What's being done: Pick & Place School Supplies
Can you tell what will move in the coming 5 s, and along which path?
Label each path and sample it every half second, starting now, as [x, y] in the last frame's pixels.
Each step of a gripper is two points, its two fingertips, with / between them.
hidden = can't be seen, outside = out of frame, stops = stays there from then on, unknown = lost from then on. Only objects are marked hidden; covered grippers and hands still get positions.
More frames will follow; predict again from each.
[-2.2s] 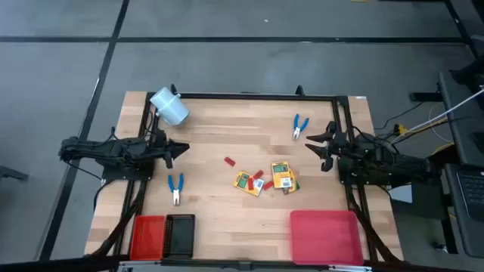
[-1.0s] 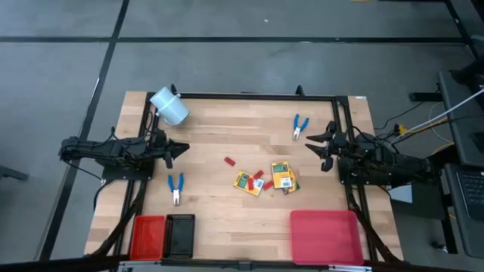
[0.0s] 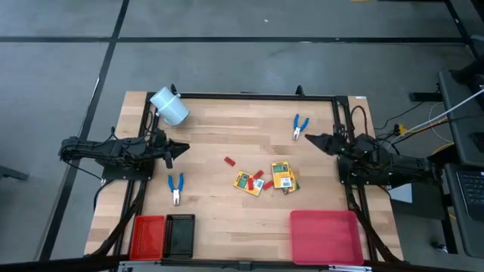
yellow crayon box: [281, 175] [281, 175] [281, 175] [281, 175] [281, 175] [281, 175] [281, 175] [281, 175] [281, 176] [276, 176] [270, 177]
robot's left gripper: [189, 146]/[190, 147] [188, 139]/[189, 140] [186, 137]/[185, 138] [199, 146]/[200, 147] [207, 137]/[208, 137] [212, 134]/[214, 135] stops
robot's right gripper: [306, 135]/[305, 135] [310, 126]/[309, 127] [315, 131]/[311, 131] [298, 164]/[301, 163] [293, 165]/[296, 166] [293, 161]/[297, 162] [287, 164]/[292, 164] [281, 165]/[286, 165] [281, 163]/[286, 163] [282, 162]/[282, 162] [269, 165]/[269, 165]

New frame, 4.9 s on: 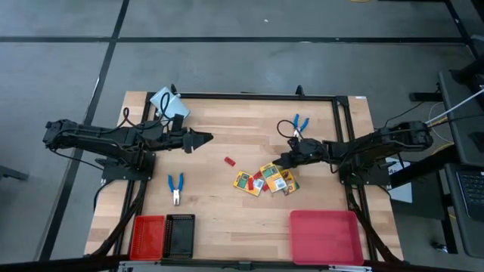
yellow crayon box: [273, 177] [260, 178] [243, 151] [240, 149] [238, 147] [231, 152] [202, 177] [173, 203] [153, 223] [159, 222] [151, 227]
robot's left gripper: [212, 134]/[214, 136] [210, 141]/[213, 144] [218, 141]/[221, 153] [229, 137]/[231, 148] [232, 142]/[232, 147] [231, 144]/[231, 145] [203, 166]/[203, 167] [157, 206]/[156, 207] [157, 221]/[157, 222] [159, 218]/[160, 219] [152, 221]/[153, 222]
robot's right gripper: [272, 163]/[272, 163] [258, 166]/[258, 166] [246, 139]/[246, 139] [242, 135]/[242, 135] [242, 134]/[242, 134] [242, 130]/[242, 130] [243, 124]/[243, 122] stops

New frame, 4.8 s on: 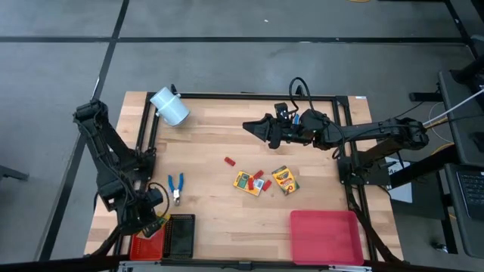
yellow crayon box: [154, 225] [147, 230] [148, 237] [149, 237] [149, 233] stops
robot's left gripper: [154, 221]/[154, 222] [147, 224]/[147, 225] [146, 229]/[147, 230] [149, 232]/[151, 233] [152, 220]/[160, 226] [179, 183]/[183, 189] [188, 155]/[191, 159] [196, 157]/[200, 162] [199, 158]/[203, 162] [200, 158]/[204, 163] [204, 164]/[208, 169]
robot's right gripper: [243, 126]/[243, 124] [243, 126]/[243, 124] [243, 126]/[243, 124] [243, 127]/[243, 124] [243, 127]/[242, 125] [245, 137]/[246, 134] [276, 171]/[280, 168] [292, 177]/[296, 174] [294, 183]/[299, 180] [283, 182]/[287, 180] [287, 179]/[292, 177]

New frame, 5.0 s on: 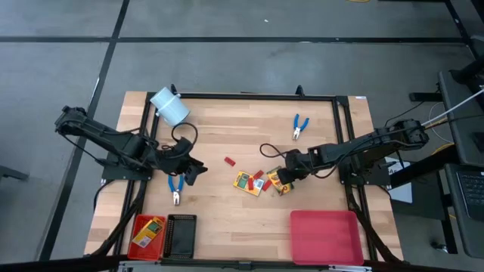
robot's left gripper: [204, 164]/[208, 169] [206, 165]/[210, 170] [206, 165]/[210, 170] [207, 165]/[211, 170] [208, 166]/[211, 170] [208, 166]/[211, 170] [206, 167]/[210, 172] [227, 170]/[230, 173] [241, 176]/[241, 176] [237, 181]/[237, 181] [236, 181]/[236, 181]
robot's right gripper: [287, 179]/[292, 177] [295, 178]/[300, 177] [293, 181]/[298, 179] [288, 182]/[293, 180] [286, 183]/[291, 181] [274, 185]/[279, 183] [281, 180]/[287, 179] [287, 179]/[293, 178] [287, 181]/[292, 179] [284, 182]/[290, 181] [283, 182]/[288, 181]

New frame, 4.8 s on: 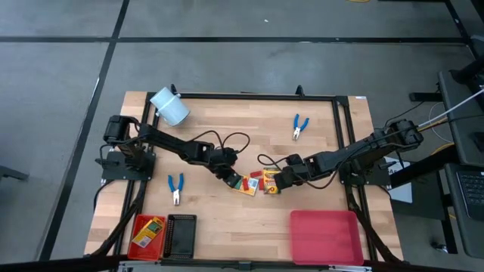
yellow and green crayon box: [272, 181] [273, 181] [274, 181] [274, 181] [273, 181] [266, 180] stops
robot's left gripper: [236, 180]/[236, 180] [239, 185]/[239, 185] [242, 187]/[242, 187] [242, 186]/[242, 187] [242, 186]/[242, 187] [242, 186]/[242, 186] [241, 185]/[241, 186] [250, 180]/[252, 184] [250, 175]/[255, 179] [252, 175]/[256, 178] [255, 177]/[259, 180]
robot's right gripper: [283, 182]/[289, 181] [282, 182]/[287, 181] [283, 182]/[288, 181] [289, 184]/[294, 182] [283, 184]/[288, 182] [265, 182]/[269, 180] [263, 179]/[267, 178] [268, 179]/[272, 178] [272, 180]/[276, 178] stops

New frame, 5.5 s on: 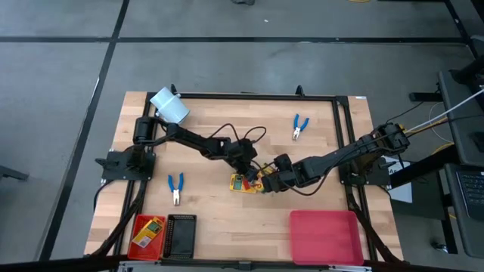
yellow and green crayon box: [264, 178] [254, 164] [222, 164] [184, 181] [160, 207] [148, 227] [146, 234] stops
robot's left gripper: [257, 178]/[258, 178] [255, 160]/[255, 160] [214, 163]/[215, 163] [174, 180]/[174, 180] [151, 207]/[151, 207] [143, 228]/[143, 228] [137, 238]/[137, 238] [141, 238]/[141, 238] [142, 237]/[142, 237] [141, 235]/[143, 238] [160, 220]/[162, 224]
robot's right gripper: [272, 177]/[276, 176] [274, 180]/[278, 179] [283, 179]/[288, 178] [283, 177]/[287, 176] [282, 176]/[286, 175] [282, 176]/[286, 175] [280, 177]/[285, 176] [279, 178]/[283, 177] stops

